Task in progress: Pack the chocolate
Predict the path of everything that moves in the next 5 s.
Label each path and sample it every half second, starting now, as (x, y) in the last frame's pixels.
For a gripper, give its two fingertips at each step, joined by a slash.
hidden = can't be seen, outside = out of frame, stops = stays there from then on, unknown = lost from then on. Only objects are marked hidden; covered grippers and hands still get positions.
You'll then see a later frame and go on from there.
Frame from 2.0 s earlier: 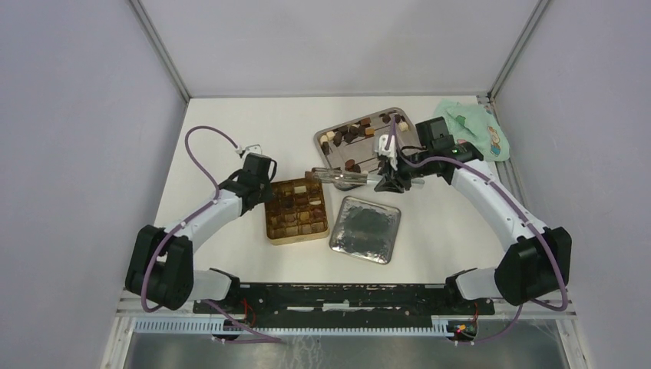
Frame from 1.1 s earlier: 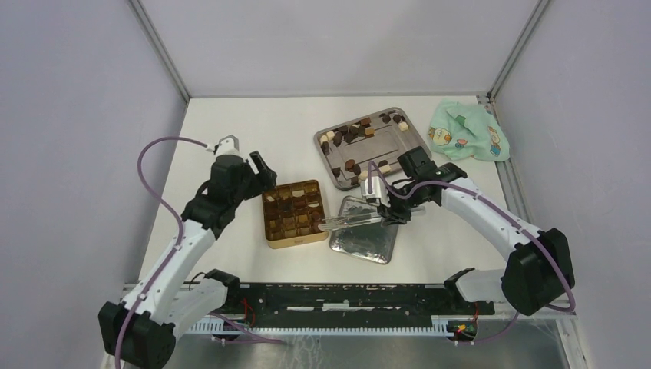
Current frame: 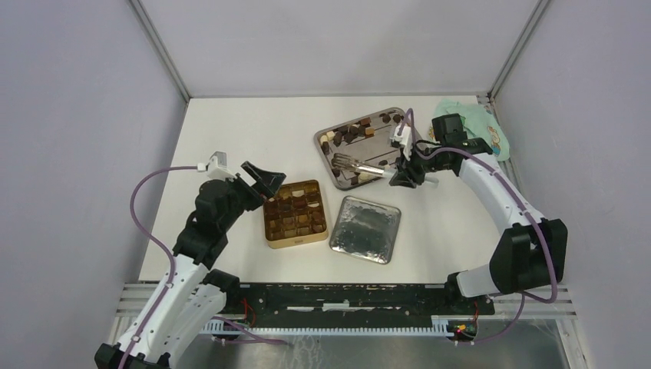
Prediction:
gold chocolate box: (296, 214) (296, 214) (296, 214) (296, 214) (296, 214) (296, 214) (296, 214) (296, 214) (296, 213) (295, 211) (290, 200)
metal tongs: (384, 171) (404, 168) (404, 169) (404, 174) (404, 174) (404, 174) (404, 173) (403, 171) (401, 168) (399, 166) (394, 161)
brown chocolate piece: (317, 217) (317, 217) (317, 217) (317, 217) (317, 217) (317, 217) (317, 217) (317, 217) (317, 216) (317, 215) (313, 204)
white chocolate piece: (363, 175) (363, 175) (363, 175) (363, 175) (364, 171) (365, 171) (364, 169) (361, 164) (359, 160) (355, 156) (346, 148)
robot's left gripper: (266, 186)/(283, 174) (268, 187)/(284, 176) (268, 189)/(284, 177) (268, 190)/(284, 177) (268, 190)/(284, 178) (267, 191)/(284, 179) (260, 203)/(278, 190) (258, 198)/(272, 193) (261, 197)/(265, 196) (265, 195)/(265, 195) (257, 179)/(257, 179)
robot's right gripper: (389, 183)/(391, 175) (407, 178)/(411, 171) (407, 180)/(411, 172) (407, 185)/(412, 176) (409, 186)/(413, 178) (411, 185)/(414, 179) (410, 183)/(413, 176) (407, 179)/(410, 172) (405, 178)/(408, 171) (403, 176)/(406, 169) (398, 172)/(402, 164)

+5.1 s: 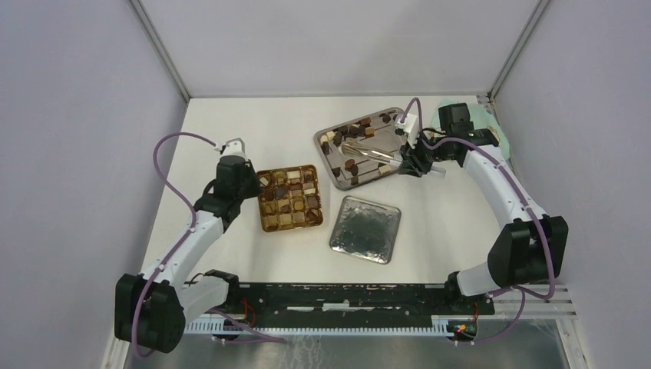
gold chocolate box: (289, 198) (291, 209) (292, 214) stops
metal tongs: (394, 160) (367, 189) (355, 215) (348, 219) (352, 213) (375, 189) (394, 170) (402, 167) (387, 168) (377, 167) (376, 166)
brown chocolate piece: (312, 203) (313, 213) (314, 218) stops
white chocolate piece: (345, 147) (313, 189) (304, 224) (299, 230) (299, 228) (301, 231) stops
robot's left gripper: (257, 181)/(257, 181) (261, 190)/(261, 190) (263, 194)/(263, 194) (264, 196)/(264, 196) (261, 192)/(267, 191) (257, 183)/(275, 177) (262, 179)/(280, 170) (263, 186)/(280, 175) (263, 186)/(279, 175) (263, 187)/(279, 177) (263, 191)/(279, 180)
robot's right gripper: (398, 170)/(401, 163) (375, 198)/(376, 189) (363, 225)/(361, 216) (356, 222)/(354, 213) (355, 224)/(353, 212) (361, 215)/(360, 203) (404, 180)/(408, 170) (411, 176)/(415, 167) (391, 178)/(394, 167) (385, 173)/(387, 163) (384, 171)/(384, 164)

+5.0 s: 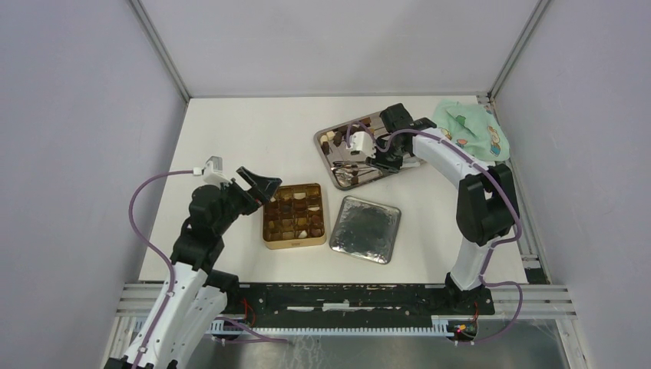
metal tongs: (376, 166) (380, 161) (364, 172) (355, 189) (352, 191) (347, 200) (342, 212) (337, 216) (333, 218) (331, 219) (341, 198)
dark chocolate piece: (336, 168) (339, 160) (314, 169) (303, 190) (301, 195) (296, 207) (291, 223) (288, 230) (287, 234) (288, 241) (288, 241)
robot's left gripper: (263, 191)/(279, 180) (256, 207)/(274, 193) (257, 205)/(265, 201) (260, 200)/(266, 199) (266, 194)/(266, 194) (259, 182)/(259, 182) (260, 191)/(260, 191) (262, 201)/(262, 201) (255, 193)/(267, 189) (247, 188)/(262, 182) (247, 185)/(269, 173)
robot's right gripper: (384, 171)/(384, 164) (385, 168)/(386, 161) (369, 183)/(369, 175) (361, 197)/(361, 189) (360, 199)/(359, 192) (359, 205)/(358, 197) (350, 216)/(348, 208) (346, 223)/(344, 215) (341, 225)/(339, 217) (340, 227)/(337, 215) (352, 204)/(350, 193)

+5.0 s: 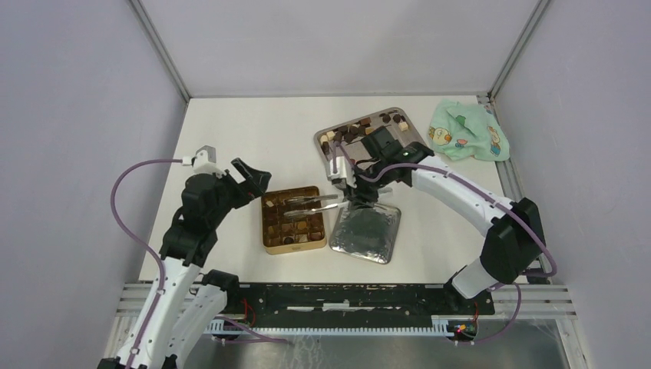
metal tongs: (338, 201) (389, 158) (394, 163) (396, 167) (395, 169) (394, 171) (394, 171) (395, 168) (395, 168) (392, 168) (390, 165)
robot's left gripper: (247, 185)/(269, 174) (253, 186)/(272, 175) (255, 189)/(273, 177) (256, 189)/(274, 177) (256, 189)/(274, 177) (256, 189)/(275, 177) (256, 190)/(275, 178) (255, 204)/(274, 191) (253, 213)/(272, 201) stops
robot's right gripper: (348, 209)/(347, 198) (392, 170)/(396, 162) (401, 175)/(405, 167) (400, 179)/(404, 170) (399, 181)/(403, 172) (399, 183)/(402, 175) (400, 183)/(403, 176) (401, 178)/(404, 172) (401, 178)/(404, 172) (397, 179)/(400, 172) (394, 173)/(397, 168)

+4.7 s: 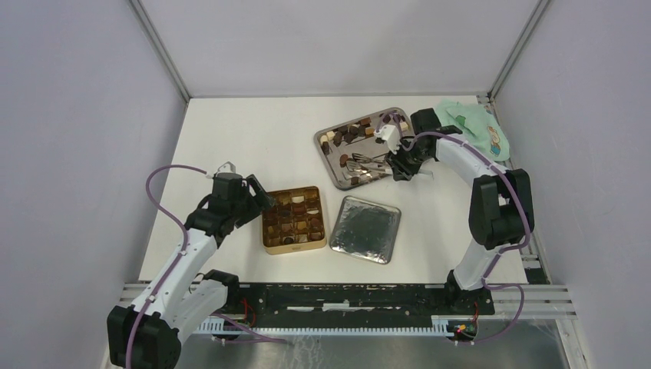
metal tongs: (390, 167) (390, 164) (392, 157) (389, 156) (387, 154) (385, 148) (381, 148) (358, 178) (329, 211) (321, 217) (319, 218)
dark chocolate piece: (351, 164) (351, 160) (351, 148) (347, 146) (342, 144) (337, 136) (332, 136) (307, 175) (280, 221) (275, 230) (275, 233)
robot's left gripper: (253, 213)/(272, 200) (252, 212)/(272, 200) (254, 211)/(268, 203) (259, 205)/(264, 203) (263, 199)/(263, 199) (261, 186)/(261, 186) (263, 190)/(263, 190) (267, 194)/(267, 194) (256, 193)/(271, 187) (241, 191)/(265, 180) (238, 196)/(261, 183)
robot's right gripper: (395, 178)/(399, 170) (395, 173)/(398, 167) (397, 167)/(400, 161) (395, 167)/(398, 161) (393, 166)/(396, 160) (388, 157)/(391, 151) (387, 156)/(390, 149) (363, 188)/(364, 181) (338, 223)/(337, 215) (330, 219)/(328, 211) (329, 223)/(328, 214)

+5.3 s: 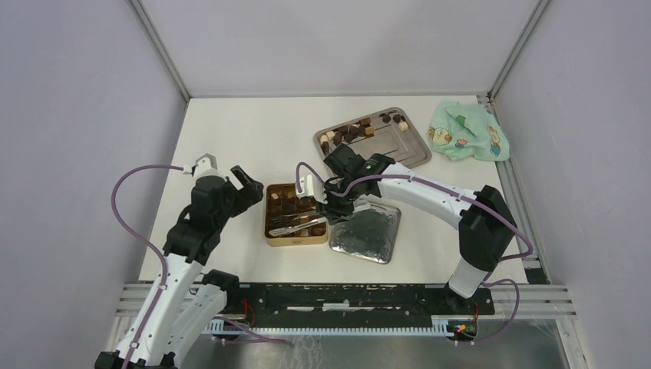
metal tongs: (319, 217) (332, 205) (390, 187) (420, 185) (435, 187) (446, 190) (455, 193) stops
robot's left gripper: (237, 198)/(260, 184) (243, 197)/(264, 184) (257, 200)/(276, 189) (264, 197)/(281, 188) (269, 195)/(285, 187) (277, 193)/(292, 186) (285, 194)/(300, 189) (273, 192)/(287, 189) (264, 206)/(271, 204) (268, 205)/(268, 205) (259, 192)/(259, 192)
robot's right gripper: (330, 223)/(328, 213) (342, 213)/(341, 204) (393, 198)/(396, 191) (422, 197)/(427, 192) (447, 193)/(454, 190) (456, 198)/(465, 196) (451, 205)/(468, 201) (450, 188)/(474, 179) (391, 190)/(401, 169) (386, 196)/(395, 174) (386, 197)/(395, 175)

